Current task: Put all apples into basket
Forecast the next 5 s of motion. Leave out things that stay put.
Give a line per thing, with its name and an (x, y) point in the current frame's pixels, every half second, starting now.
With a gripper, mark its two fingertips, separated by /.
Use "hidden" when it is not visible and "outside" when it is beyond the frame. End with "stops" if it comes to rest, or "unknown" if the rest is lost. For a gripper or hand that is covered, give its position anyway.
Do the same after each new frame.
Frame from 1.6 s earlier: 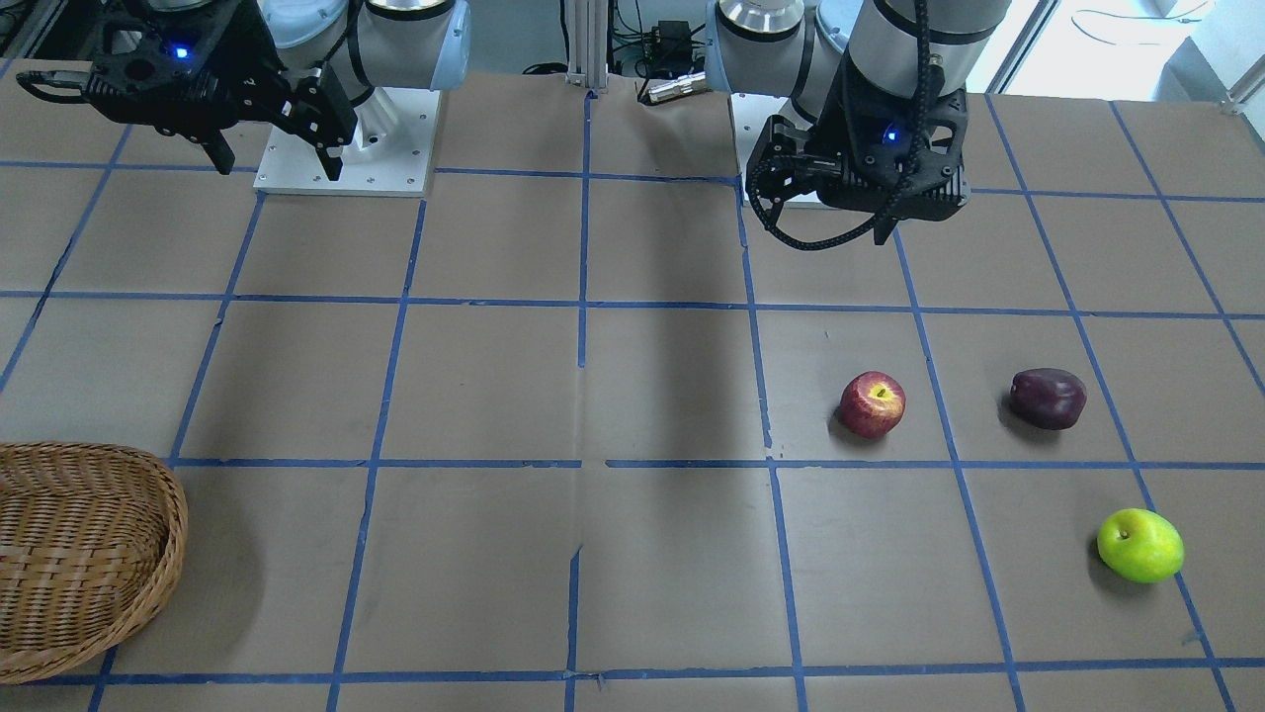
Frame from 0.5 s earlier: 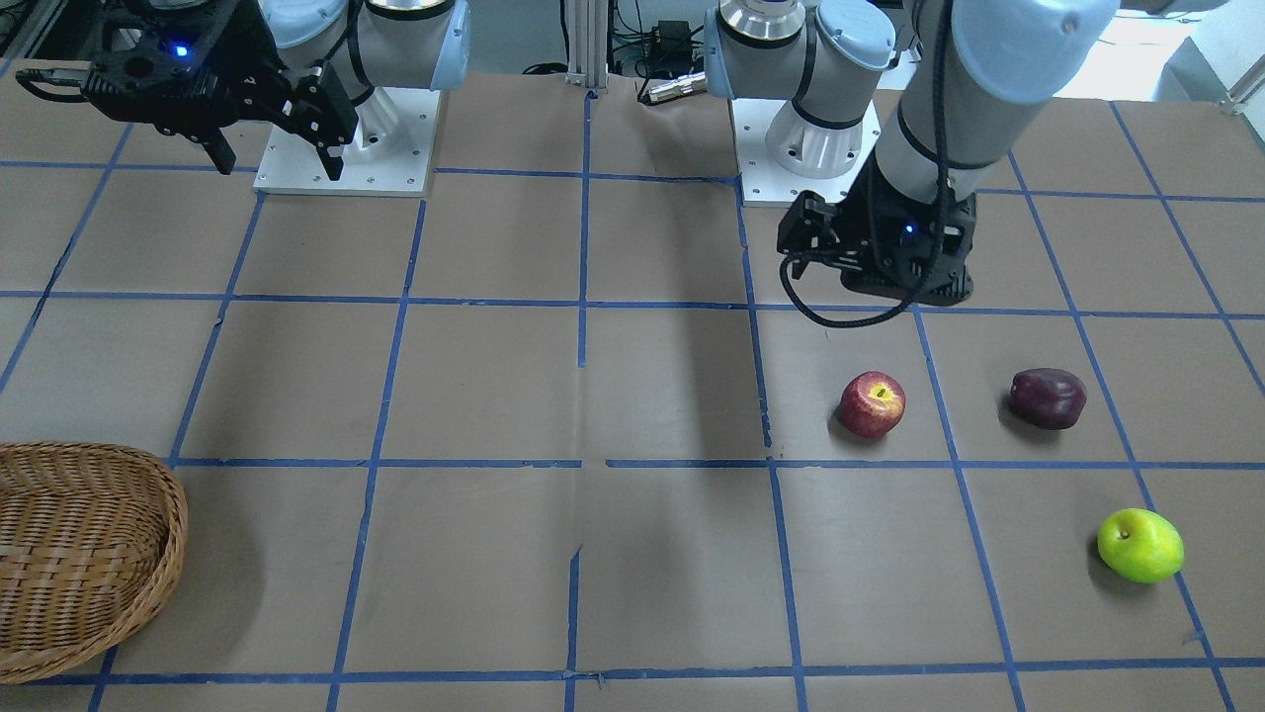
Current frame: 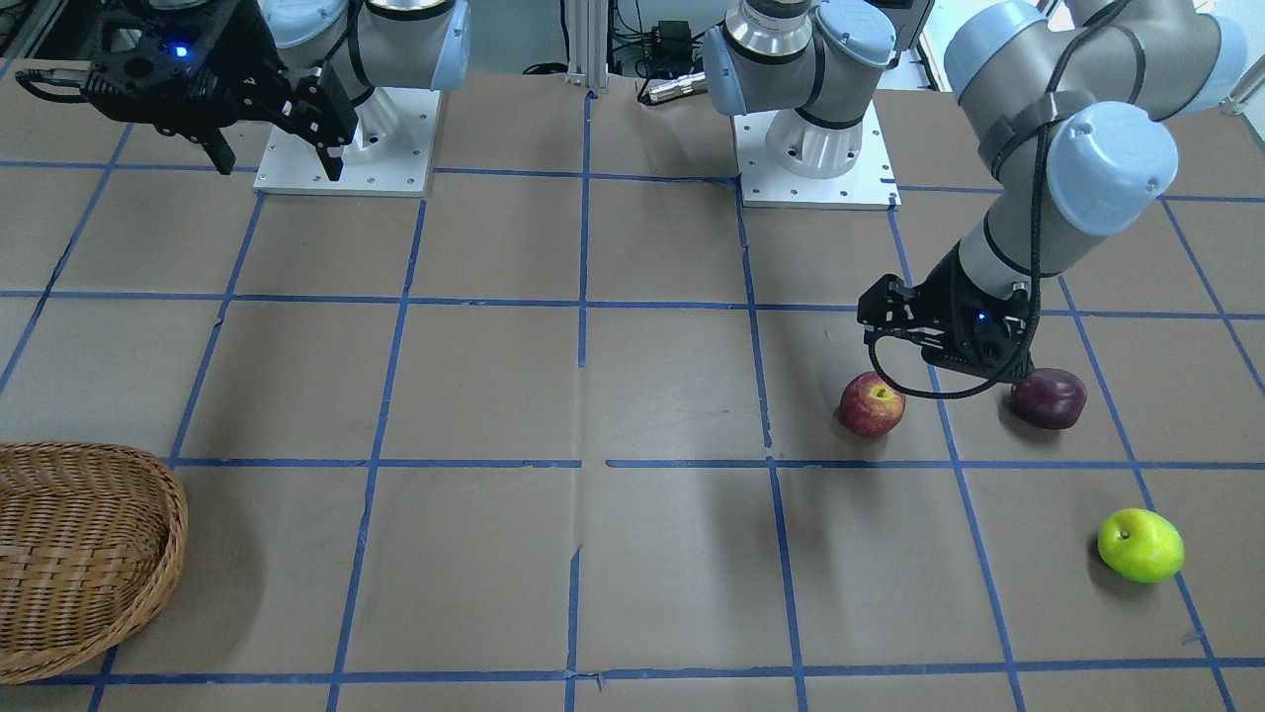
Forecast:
red apple: (872, 403) (872, 403) (872, 404) (870, 405) (869, 407) (825, 404) (715, 394) (605, 384) (578, 395) (557, 407) (557, 407)
robot's left gripper: (946, 366)/(872, 347) (929, 389)/(861, 373) (911, 405)/(846, 395) (889, 408)/(828, 401) (879, 409)/(826, 403) (867, 403)/(814, 398) (724, 383)/(667, 376) (614, 397)/(556, 388) (593, 413)/(537, 403) (591, 414)/(524, 400) (643, 415)/(570, 404)
robot's right gripper: (334, 177)/(235, 171) (330, 183)/(230, 177) (331, 185)/(231, 179) (336, 189)/(238, 183) (337, 190)/(239, 184) (336, 190)/(238, 184) (337, 189)/(238, 184) (336, 190)/(238, 184) (336, 191)/(238, 185) (336, 192)/(238, 186) (335, 207)/(238, 200)

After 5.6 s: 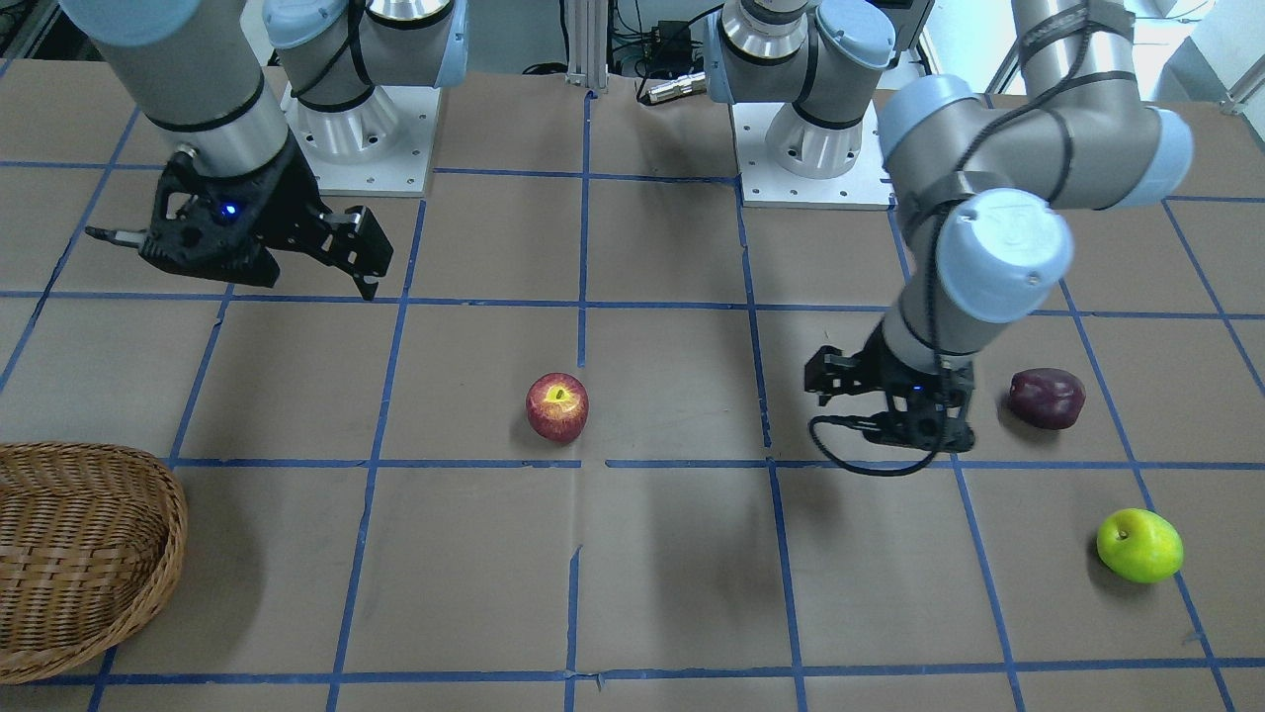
red apple: (557, 407) (557, 407) (558, 409) (559, 411) (559, 413) (505, 416) (447, 419) (369, 431) (219, 473) (69, 516) (37, 525)
dark purple-red apple: (1048, 398) (1048, 398) (1049, 399) (1050, 400) (1051, 401) (1052, 406) (1053, 411) (1056, 415) (1070, 416) (1084, 417) (968, 413)
robot's left gripper: (908, 406)/(828, 396) (1080, 397)/(1008, 379) (1099, 368)/(1031, 361) (1082, 351)/(1030, 374) (1068, 366)/(1021, 393) (1067, 378)/(1020, 405) (1073, 392)/(1024, 417) (1070, 399)/(1020, 422) (1091, 409)/(1042, 424) (1103, 401)/(1043, 411) (994, 408)/(927, 407)
robot's right gripper: (375, 298)/(285, 285) (488, 381)/(406, 367) (559, 413)/(484, 400) (585, 416)/(515, 406) (594, 416)/(526, 406) (598, 410)/(540, 402) (573, 413)/(515, 403) (372, 432)/(301, 415) (102, 483)/(18, 479) (61, 533)/outside (59, 544)/outside

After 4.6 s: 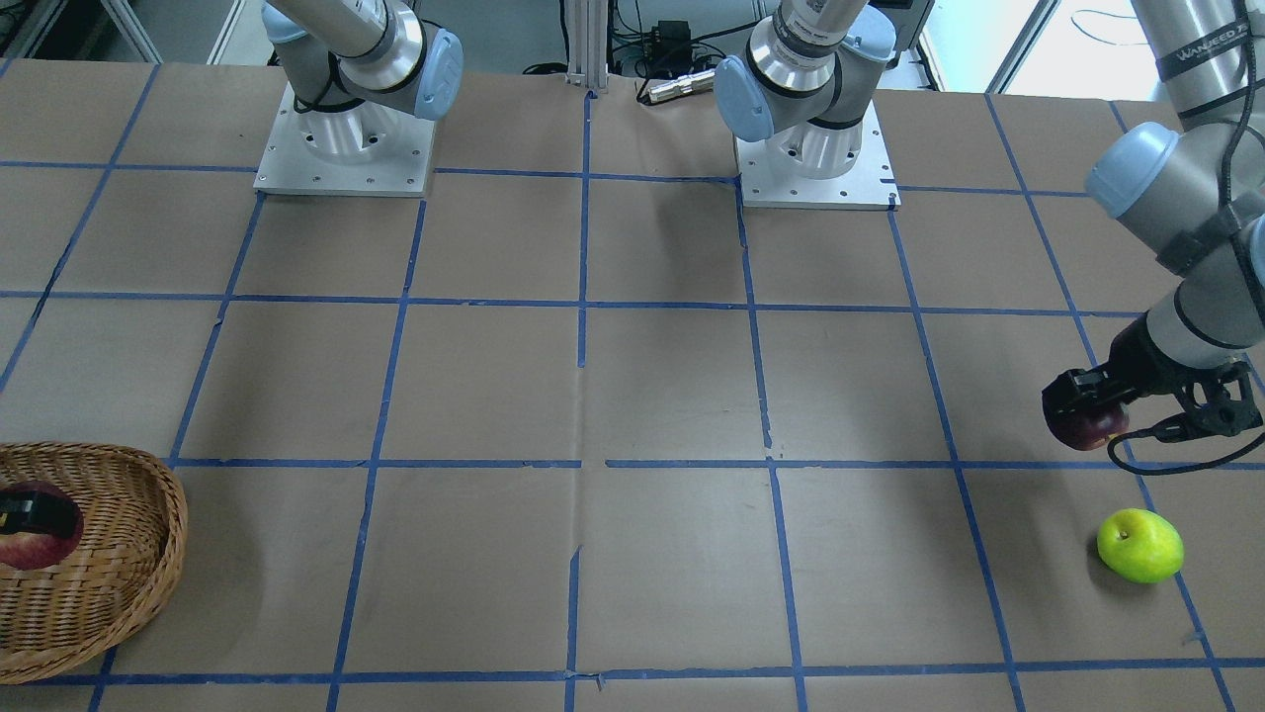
dark purple-red apple: (1087, 417) (933, 411) (778, 406) (658, 406) (622, 422) (587, 438) (571, 445) stops
robot's left gripper: (1091, 401)/(1029, 408) (951, 410)/(885, 408) (792, 397)/(727, 389) (673, 398)/(609, 389) (610, 422)/(549, 412) (615, 429)/(544, 416) (737, 439)/(659, 431) (983, 471)/(903, 457) (1160, 502)/(1078, 478) (1224, 536)/(1149, 509) (1194, 555)/(1129, 528)
robot's right gripper: (58, 539)/outside (55, 545)/outside (39, 520)/outside (37, 480)/outside (103, 449)/(11, 440) (175, 451)/(83, 440) (292, 452)/(198, 445) (505, 446)/(418, 437) (587, 451)/(510, 445) (594, 442)/(523, 437) (600, 438)/(530, 434)

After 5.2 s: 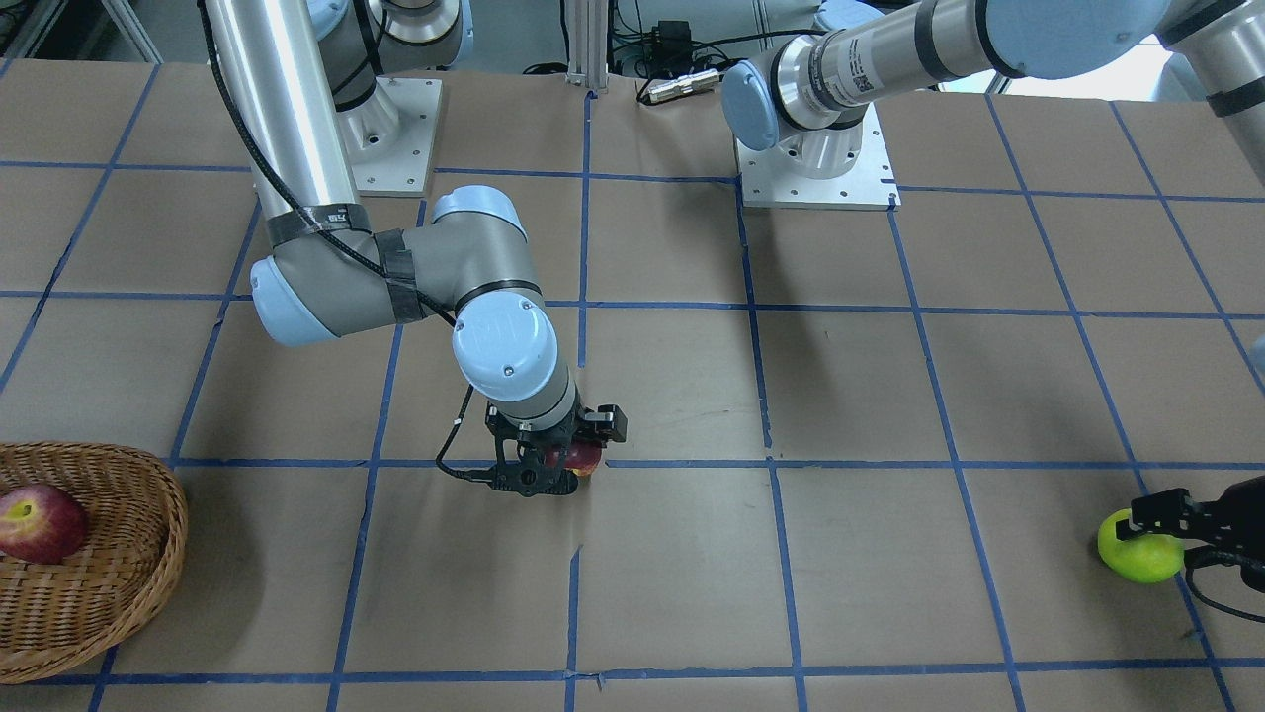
dark purple-red apple: (571, 445) (566, 454) (389, 488) (138, 482) (0, 475) hidden hidden hidden hidden hidden hidden
green apple: (1141, 544) (1144, 542) (1106, 517) (923, 484) (773, 467) (692, 468) (612, 468) (571, 469) stops
robot's left gripper: (1185, 557)/(1121, 531) (1159, 557)/(1111, 538) (1138, 530)/(1087, 512) (972, 483)/(915, 471) (738, 471)/(677, 468) (612, 472)/(555, 475) (612, 470)/(541, 469) (703, 453)/(622, 443) (834, 386)/(744, 372) (903, 322)/(807, 308) (929, 293)/(833, 280)
robot's right gripper: (601, 439)/(533, 434) (596, 449)/(536, 445) (460, 480)/(392, 470) (137, 489)/(57, 479) outside outside outside outside (180, 503)/(86, 486) (468, 497)/(393, 467) (596, 491)/(526, 463)

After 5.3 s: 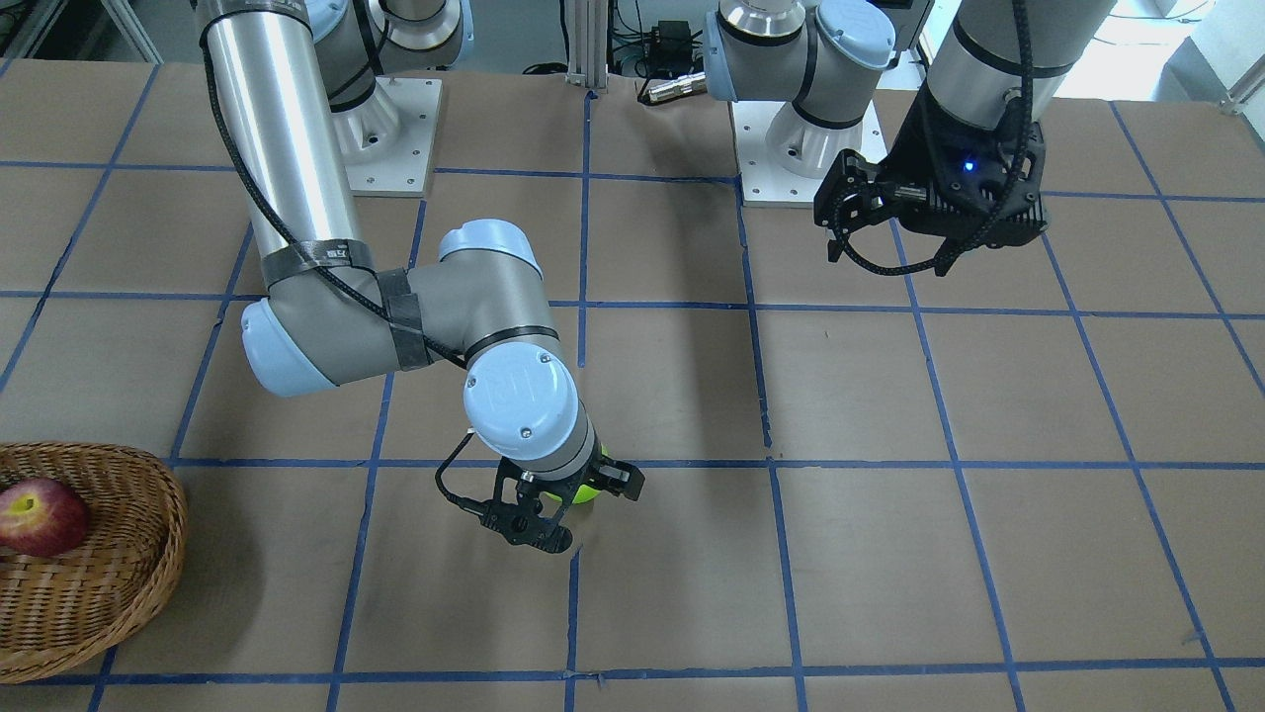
green apple: (571, 469) (575, 471) (467, 476) (346, 483) (93, 477) (57, 504) (90, 513) (113, 517) stops
robot's left gripper: (931, 270)/(835, 257) (925, 257)/(831, 244) (918, 258)/(825, 244) (920, 254)/(826, 243) (916, 249)/(823, 241) (908, 235)/(813, 225) stops
robot's right gripper: (615, 485)/(547, 459) (617, 477)/(553, 453) (596, 482)/(542, 461) (392, 492)/(331, 466) (133, 485)/(64, 462) (96, 514)/(32, 491) (97, 523)/(17, 493) (114, 442)/(26, 409) (267, 351)/(175, 315) (338, 245)/(242, 223) (329, 211)/(233, 196)

